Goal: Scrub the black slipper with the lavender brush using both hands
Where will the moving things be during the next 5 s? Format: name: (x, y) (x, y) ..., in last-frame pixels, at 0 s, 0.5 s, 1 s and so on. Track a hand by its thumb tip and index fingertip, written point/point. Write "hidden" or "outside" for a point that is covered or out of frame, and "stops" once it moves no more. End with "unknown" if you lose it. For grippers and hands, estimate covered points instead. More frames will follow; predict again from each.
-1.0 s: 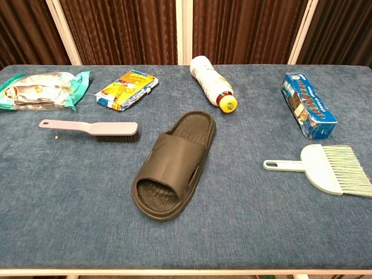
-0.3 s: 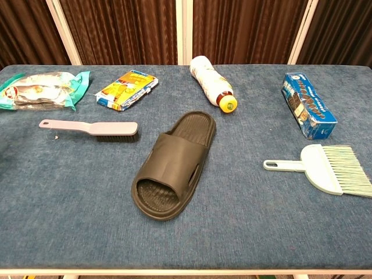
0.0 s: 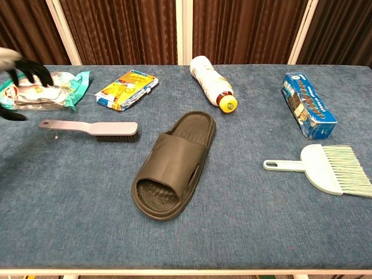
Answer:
lavender brush: (94, 130) (94, 130) (94, 130) (92, 131) (94, 109) (76, 47) (84, 119) (113, 135) (124, 139) (137, 143) (123, 174)
left robot hand: (26, 119)/(52, 85) (62, 139)/(81, 120) (65, 147)/(79, 127) (67, 149)/(78, 139) (76, 125)/(83, 120) (49, 87)/(68, 72) (51, 144)/(67, 135) (82, 153)/(97, 143) (96, 155)/(109, 146) (110, 158)/(122, 151) (95, 186)/(109, 178)
right robot hand: outside outside outside outside outside (356, 111)/(311, 43) (235, 131)/(178, 95) (218, 146)/(167, 121) (210, 145)/(171, 125) (210, 147)/(174, 128) (211, 145)/(175, 127)

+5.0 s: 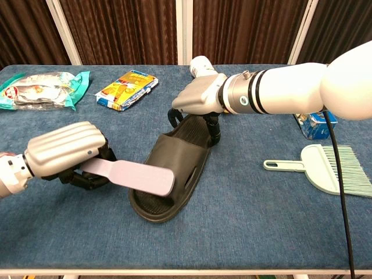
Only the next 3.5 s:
lavender brush: (123, 174) (130, 156) (129, 168) (133, 142) (130, 153) (103, 139) (95, 132) (95, 135)
left robot hand: (95, 186)/(109, 178) (101, 165)/(114, 159) (100, 182)/(113, 174) (105, 154)/(118, 146) (102, 170)/(115, 161) (76, 152)/(88, 143) (67, 145)/(78, 134) (56, 125)/(63, 70)
right robot hand: (211, 145)/(175, 127) (210, 145)/(175, 127) (210, 145)/(175, 127) (211, 144)/(175, 126) (212, 143)/(174, 123) (218, 145)/(167, 114) (264, 103)/(220, 57) (364, 90)/(323, 28)

